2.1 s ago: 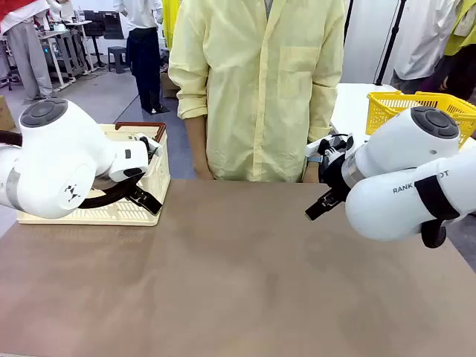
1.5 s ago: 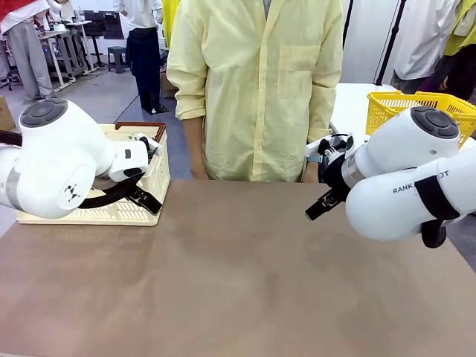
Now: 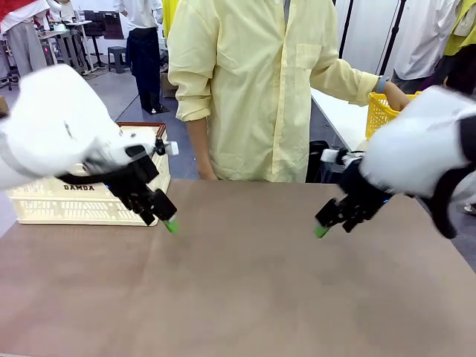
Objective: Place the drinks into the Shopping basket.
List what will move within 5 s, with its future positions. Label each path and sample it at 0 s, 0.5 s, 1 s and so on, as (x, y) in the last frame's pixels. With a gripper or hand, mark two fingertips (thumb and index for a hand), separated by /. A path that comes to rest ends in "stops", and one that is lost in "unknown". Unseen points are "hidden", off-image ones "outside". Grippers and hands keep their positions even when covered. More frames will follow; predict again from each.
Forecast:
blue Pocari Sweat can: hidden (405, 120) (419, 70) (396, 136) (377, 214) (378, 264) stops
hand on the left: (219, 186)/(212, 192) (218, 187)/(211, 193) (216, 186)/(209, 192) (209, 181)/(204, 185) (207, 178)/(202, 180) (213, 178)/(207, 179) (222, 181)/(217, 184) (214, 182)/(209, 187) (193, 180)/(187, 185) (194, 182)/(187, 187) (200, 183)/(193, 189)
hand on the right: (402, 115)/(411, 116) (397, 110)/(413, 107) (412, 59)/(431, 56) (389, 125)/(409, 133) (367, 206)/(388, 224) (361, 261)/(388, 283) (323, 202)/(339, 205) (298, 175)/(304, 179) (281, 180)/(287, 185) (316, 160)/(323, 164) (382, 108)/(390, 108)
robot's left gripper: (174, 230)/(152, 221) (71, 111)/(67, 139) outside outside stops
robot's right gripper: (343, 229)/(316, 233) (433, 177)/(423, 145) outside outside outside outside outside (465, 155)/(466, 119) (386, 177)/(363, 170) (403, 185)/(379, 179) (419, 215)/(389, 212)

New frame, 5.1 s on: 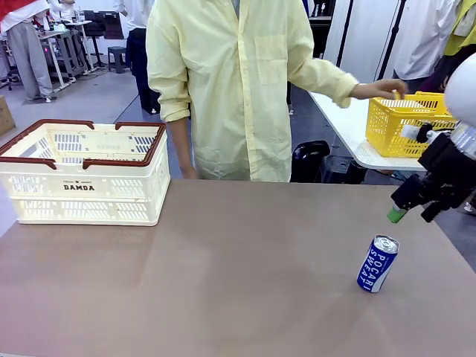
blue Pocari Sweat can: (378, 264) (378, 264) (378, 264) (378, 264) (379, 265) (383, 267) (387, 267) (395, 250) (397, 234) (394, 232) (369, 223)
green soda can: hidden hidden hidden (382, 95) (293, 125) (250, 123) (233, 152) (199, 194) (159, 240) (158, 255) (159, 257)
hand on the left: (201, 184)/(194, 189) (213, 182)/(207, 187) (225, 180)/(219, 186) (246, 162)/(242, 171) (262, 130)/(264, 141) (249, 127)/(258, 137) (235, 151)/(239, 166) (216, 197)/(202, 215) (179, 250)/(154, 265) (177, 267)/(151, 281) (183, 259)/(149, 273)
hand on the right: (395, 97)/(403, 97) (405, 83)/(413, 78) (414, 69)/(422, 58) (378, 82)/(388, 81) (288, 114)/(296, 128) (273, 140)/(275, 146) (307, 181)/(314, 185) (302, 181)/(308, 185) (301, 176)/(304, 179) (298, 172)/(300, 175) (298, 172)/(299, 176)
robot's right gripper: (424, 220)/(391, 218) (426, 224)/(390, 223) (408, 235)/(373, 237) (395, 252)/(360, 255) (394, 258)/(364, 260) (396, 266)/(373, 266) (397, 267)/(374, 265) (407, 254)/(384, 250) (408, 227)/(385, 221) (409, 234)/(385, 228) (338, 213)/(315, 212)

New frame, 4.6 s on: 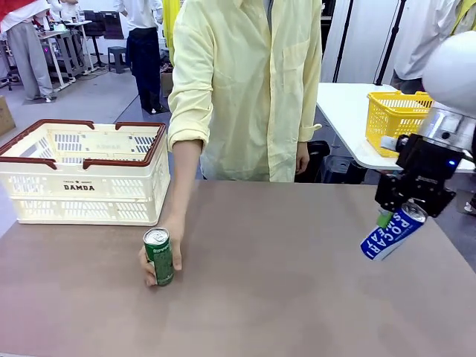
blue Pocari Sweat can: (393, 231) (363, 221) (352, 216) (353, 219) (272, 214) (222, 218) (217, 220) stops
hand on the left: (178, 268)/(152, 283) (185, 256)/(148, 270) (200, 222)/(171, 233) (210, 178)/(203, 181) (188, 181)/(182, 187) (199, 181)/(193, 186) (201, 182)/(194, 187) (215, 182)/(209, 187) (234, 182)/(227, 187) (233, 182)/(227, 187) (229, 182)/(223, 187)
hand on the right: (297, 171)/(299, 175) (298, 172)/(299, 176) (295, 175)/(298, 179) (284, 180)/(291, 184) (286, 181)/(292, 184) (287, 181)/(293, 184) (295, 180)/(300, 184) (306, 182)/(312, 186) (319, 185)/(325, 189) (315, 185)/(321, 189) (310, 184)/(316, 189)
robot's right gripper: (403, 230)/(380, 225) (330, 211)/(307, 210) (378, 215)/(354, 212) (364, 216)/(340, 214) (282, 210)/(261, 211) (234, 213)/(214, 215) (225, 215)/(205, 218) (235, 194)/(202, 197) (323, 160)/(288, 149) (466, 186)/(454, 146) outside

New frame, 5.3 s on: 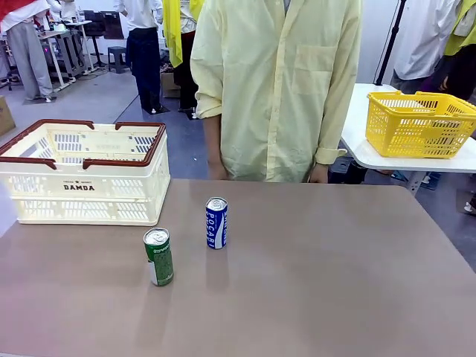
robot's left gripper: outside (0, 96)/outside (194, 168)/(156, 176) (220, 195)/(184, 195) (220, 199)/(182, 199) (241, 206)/(205, 205) (237, 218)/(202, 216) (235, 221)/(201, 219) (233, 223)/(205, 221) (227, 222)/(215, 221) (221, 221)/(221, 221)

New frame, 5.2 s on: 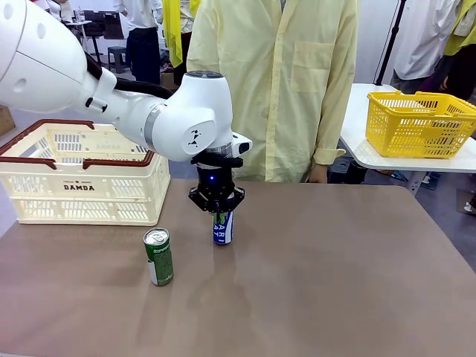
blue Pocari Sweat can: (223, 220) (225, 221) (225, 221) (225, 221) (225, 221) (225, 221) (225, 221) (225, 221) (227, 220) (228, 220) (224, 194)
robot's left gripper: (222, 221)/(219, 221) (229, 223)/(209, 221) (236, 220)/(201, 218) (239, 208)/(204, 206) (248, 175)/(209, 177) (249, 180)/(210, 183) (246, 197)/(211, 202) (240, 214)/(206, 218) (241, 218)/(213, 221) (239, 218)/(219, 219) (239, 205)/(219, 207)

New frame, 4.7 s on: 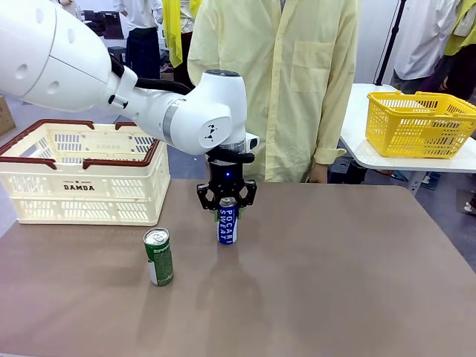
blue Pocari Sweat can: (228, 219) (221, 178) (158, 83) (126, 120) (106, 155) (108, 177) (109, 184) stops
hand on the right: (310, 183)/(316, 187) (310, 183)/(316, 187) (309, 183)/(315, 187) (309, 183)/(315, 187) (309, 183)/(315, 187) (309, 183)/(315, 187) (310, 183)/(316, 187) (310, 182)/(316, 187) (312, 181)/(318, 185) (338, 164)/(343, 167) (405, 109)/(418, 105)
robot's left gripper: (239, 218)/(219, 219) (234, 179)/(213, 181) (165, 79)/(144, 83) (117, 100)/(97, 105) (114, 156)/(94, 160) (116, 171)/(97, 176) (120, 168)/(92, 175) (120, 118)/(86, 130) (94, 114)/(73, 141) outside/(1, 196) outside

